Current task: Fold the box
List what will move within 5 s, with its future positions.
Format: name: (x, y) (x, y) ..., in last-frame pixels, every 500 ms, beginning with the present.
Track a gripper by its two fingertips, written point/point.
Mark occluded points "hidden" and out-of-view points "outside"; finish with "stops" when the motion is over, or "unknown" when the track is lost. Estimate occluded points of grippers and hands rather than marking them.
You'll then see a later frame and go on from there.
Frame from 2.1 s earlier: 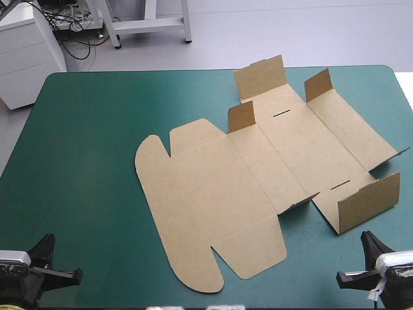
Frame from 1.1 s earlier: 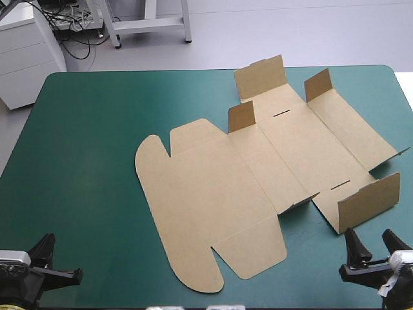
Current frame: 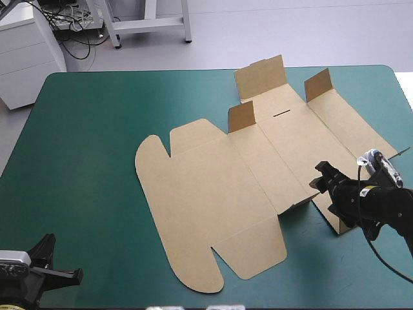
brown cardboard box: (263, 172) (262, 170) (260, 167) (246, 178) (231, 197) (228, 196) (226, 208) (225, 208) stops
left gripper: (47, 234)/(53, 234) (47, 234)/(53, 234) (47, 234)/(53, 234) (47, 234)/(53, 234) (47, 234)/(53, 234) (47, 234)/(53, 234) (47, 234)/(53, 234) (47, 234)/(53, 234) (47, 234)/(53, 234) (49, 234)/(55, 234) (44, 234)/(62, 234)
right gripper: (311, 185)/(331, 209) (302, 191)/(316, 206) (294, 197)/(301, 204) (291, 189)/(295, 191) (286, 168)/(290, 168) (267, 142)/(270, 140) (241, 136)/(242, 133) (228, 139)/(229, 132) (222, 145)/(222, 130) (224, 127)/(232, 113) (264, 128)/(285, 120)

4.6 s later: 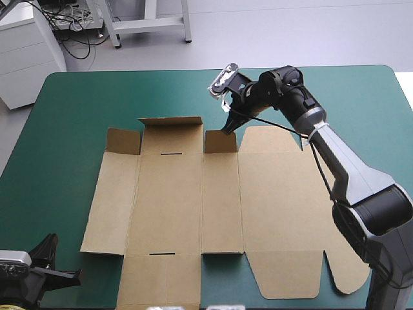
left gripper: (50, 234)/(56, 234) (42, 234)/(64, 234) (39, 234)/(66, 234) (33, 226)/(64, 226) (23, 193)/(56, 194) (49, 175)/(76, 180) (78, 183)/(91, 193) (98, 207)/(91, 216) (116, 217)/(98, 227) (128, 213)/(110, 224) (128, 214)/(117, 223)
right gripper: (225, 123)/(235, 108) (273, 130)/(296, 122) (307, 169)/(335, 165) (326, 192)/(359, 189) (329, 213)/(362, 211) (327, 215)/(361, 213) (327, 219)/(361, 216) (328, 224)/(361, 221) (328, 227)/(361, 224) stops

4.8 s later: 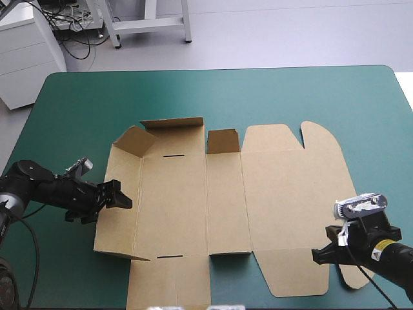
brown cardboard box: (230, 210) (230, 210) (217, 206) (196, 204) (200, 200) (212, 200) (224, 201) (229, 205) stops
left gripper: (132, 206)/(116, 218) (123, 228)/(119, 230) (112, 213)/(109, 215) (112, 166)/(109, 166) (137, 134)/(135, 132) (158, 131)/(157, 128) (177, 134)/(176, 130) (183, 138)/(183, 135) (185, 138)/(185, 134) (183, 135)/(183, 131) (184, 134)/(184, 130)
right gripper: (328, 228)/(361, 225) (328, 228)/(361, 225) (328, 231)/(362, 227) (328, 231)/(361, 229) (327, 229)/(361, 228) (327, 229)/(360, 228) (327, 229)/(360, 227) (326, 228)/(360, 227) (326, 225)/(360, 224) (334, 221)/(367, 219) (337, 219)/(370, 216)

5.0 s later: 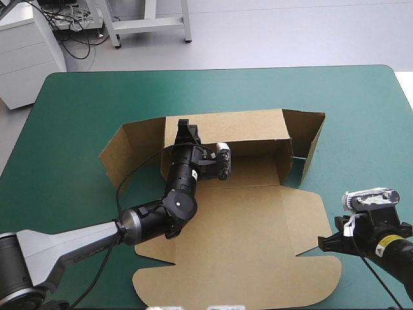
right gripper: (337, 219)/(370, 216) (326, 186)/(355, 182) (333, 116)/(331, 95) (320, 115)/(322, 102) (307, 114)/(312, 110) (309, 124)/(313, 124) (302, 147)/(304, 144) (288, 164)/(289, 160) (281, 166)/(281, 162) (272, 168)/(272, 164) (269, 162)/(280, 170)

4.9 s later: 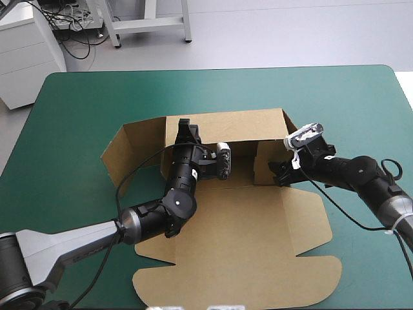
brown cardboard box: (224, 204) (223, 203) (223, 202) (228, 198) (233, 192) (235, 185) (234, 185) (231, 186) (228, 187) (235, 183) (240, 203)
left gripper: (184, 134)/(184, 130) (182, 135)/(182, 130) (179, 145)/(178, 129) (181, 160)/(180, 135) (179, 170)/(177, 142) (171, 179)/(167, 146) (138, 142)/(139, 121) (113, 143)/(114, 128) (89, 143)/(88, 134) stops
right gripper: (269, 165)/(277, 174) (270, 155)/(285, 159) (272, 149)/(285, 149) (278, 143)/(285, 141) (280, 136)/(285, 135) (278, 131)/(283, 129) (277, 130)/(281, 129) (274, 130)/(278, 128) (270, 129)/(275, 128) (291, 115)/(295, 115) (301, 134)/(305, 134)

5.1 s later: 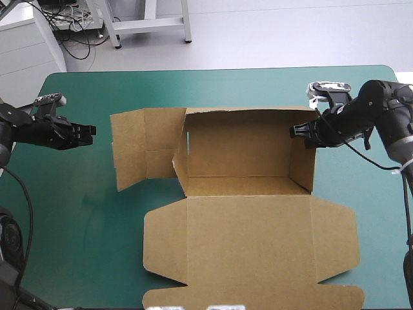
brown cardboard box: (241, 209) (241, 209) (244, 208) (248, 208) (251, 207) stops
left gripper: (90, 143)/(89, 134) (90, 142)/(89, 133) (89, 140)/(88, 131) (88, 137)/(86, 130) (86, 135)/(85, 128) (87, 137)/(86, 129) (88, 138)/(87, 131) (90, 141)/(88, 133) (89, 140)/(88, 132) (89, 141)/(87, 132) (87, 143)/(86, 135)
right gripper: (302, 141)/(307, 141) (303, 150)/(307, 150) (295, 143)/(307, 142) (286, 135)/(306, 133) (278, 127)/(305, 125) (287, 120)/(306, 120) (296, 114)/(306, 115) (287, 130)/(314, 129) (279, 144)/(309, 140) (280, 146)/(306, 143) (290, 143)/(299, 142)

